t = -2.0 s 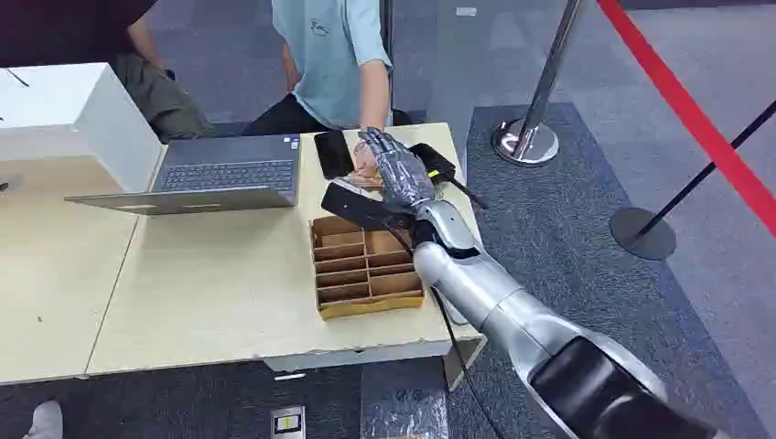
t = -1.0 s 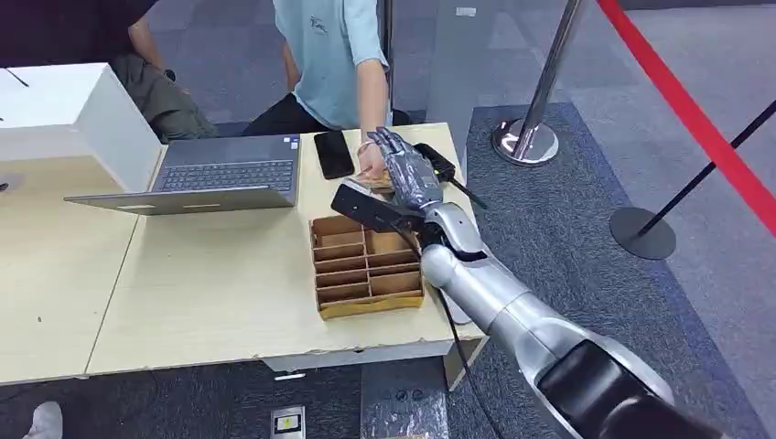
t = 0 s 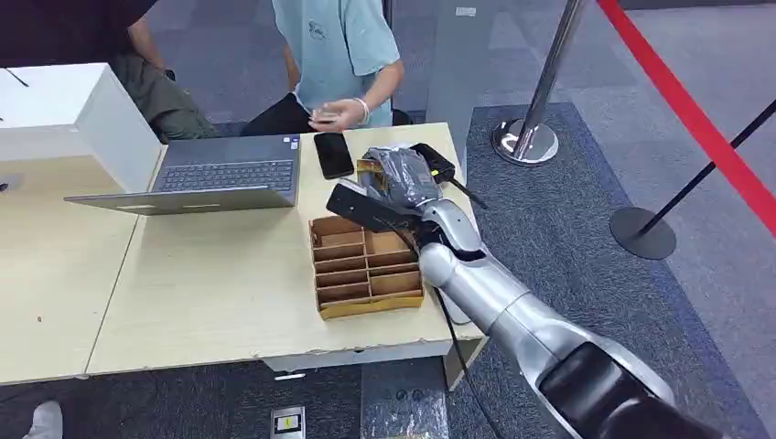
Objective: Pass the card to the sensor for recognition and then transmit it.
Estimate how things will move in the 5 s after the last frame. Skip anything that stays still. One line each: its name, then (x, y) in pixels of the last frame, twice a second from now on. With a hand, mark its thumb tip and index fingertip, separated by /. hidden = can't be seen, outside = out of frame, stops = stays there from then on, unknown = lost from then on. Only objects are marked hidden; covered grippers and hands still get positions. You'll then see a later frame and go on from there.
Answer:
small golden card packet: (375, 175) (398, 177) (477, 224) (481, 235) (485, 245) (475, 257) (461, 270) (448, 282) (448, 236) (453, 176) (451, 128)
small yellow card packet: hidden (318, 122) hidden hidden hidden hidden hidden hidden hidden hidden (356, 80)
five-fingered robot hand: (375, 187)/(365, 158) (390, 189)/(384, 164) (470, 235)/(473, 210) (476, 246)/(477, 221) (481, 256)/(482, 232) (473, 268)/(476, 241) (461, 279)/(468, 251) (449, 291)/(460, 260) (448, 246)/(456, 216) (450, 187)/(454, 159) (446, 140)/(447, 112)
human hand with bracelet: (320, 110)/(309, 122) (316, 116)/(307, 127) outside outside (348, 109)/(361, 116) (346, 114)/(358, 122) (344, 121)/(353, 128) (342, 127)/(349, 135) (350, 112)/(347, 121) (360, 92)/(346, 103) (371, 83)/(350, 95)

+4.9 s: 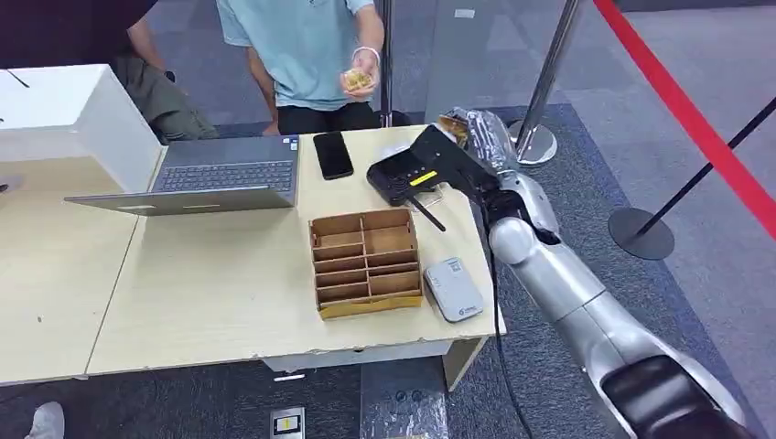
small golden card packet: (456, 127) (430, 129) (397, 149) (353, 198) hidden hidden (339, 149) hidden hidden hidden hidden
five-fingered robot hand: (451, 139)/(452, 113) (427, 142)/(426, 111) (408, 148)/(403, 109) (397, 156)/(383, 105) (394, 165)/(382, 110) (390, 174)/(378, 118) (384, 183)/(366, 130) (382, 196)/(362, 142) (386, 209)/(363, 156) (387, 221)/(363, 168) (386, 232)/(363, 179)
human hand with bracelet: (367, 76)/(346, 89) (385, 110)/(367, 120) (391, 138)/(375, 146) (379, 156)/(363, 162) (351, 189)/(351, 195) (334, 184)/(339, 194) (357, 151)/(350, 167) (391, 176)/(385, 195) (395, 208)/(400, 223) (398, 228)/(405, 242) (398, 231)/(397, 248)

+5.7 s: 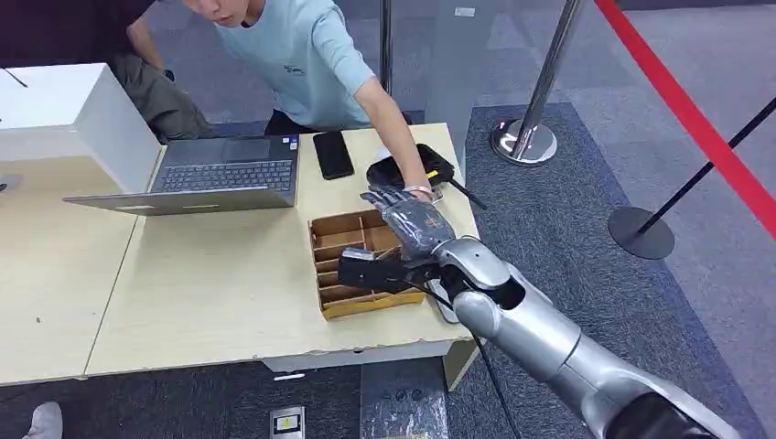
five-fingered robot hand: (383, 247)/(361, 195) (383, 250)/(359, 199) (383, 257)/(358, 208) (371, 269)/(344, 222) (372, 272)/(344, 227) (378, 260)/(354, 213) (382, 258)/(360, 212) (384, 261)/(368, 221) (389, 271)/(371, 230) (395, 278)/(377, 244) (397, 275)/(387, 250)
human hand with bracelet: (398, 235)/(386, 256) (397, 236)/(383, 256) (408, 237)/(410, 252) (425, 217)/(441, 226) (365, 99)/(359, 116) (329, 101)/(326, 110) (339, 126)/(344, 134) (342, 124)/(346, 133) (332, 129)/(338, 137) stops

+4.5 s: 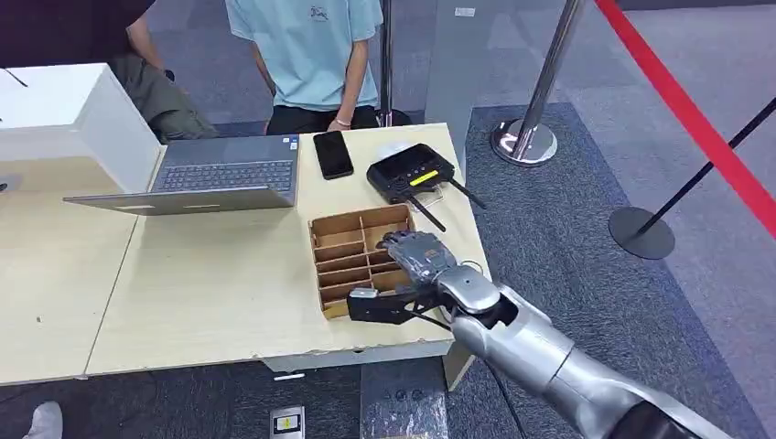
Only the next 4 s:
small golden card packet: hidden hidden hidden hidden (408, 269) (410, 261) (412, 251) stops
wooden desk organizer: (366, 262) (370, 268) (373, 280) (373, 281) (378, 273) (378, 268) (376, 261) stops
five-fingered robot hand: (395, 278)/(377, 244) (397, 275)/(387, 250) (388, 266)/(376, 240) (380, 261)/(363, 227) (400, 273)/(379, 229) (411, 266)/(390, 222) (420, 257)/(399, 211) (422, 260)/(407, 223) (423, 261)/(410, 230)
human hand with bracelet: (329, 130)/(336, 138) (330, 130)/(336, 138) (329, 130)/(336, 138) (308, 80)/(303, 96) (339, 174)/(354, 192) (345, 200)/(363, 219) (342, 201)/(353, 219) (373, 213)/(390, 230) (381, 232)/(396, 255)

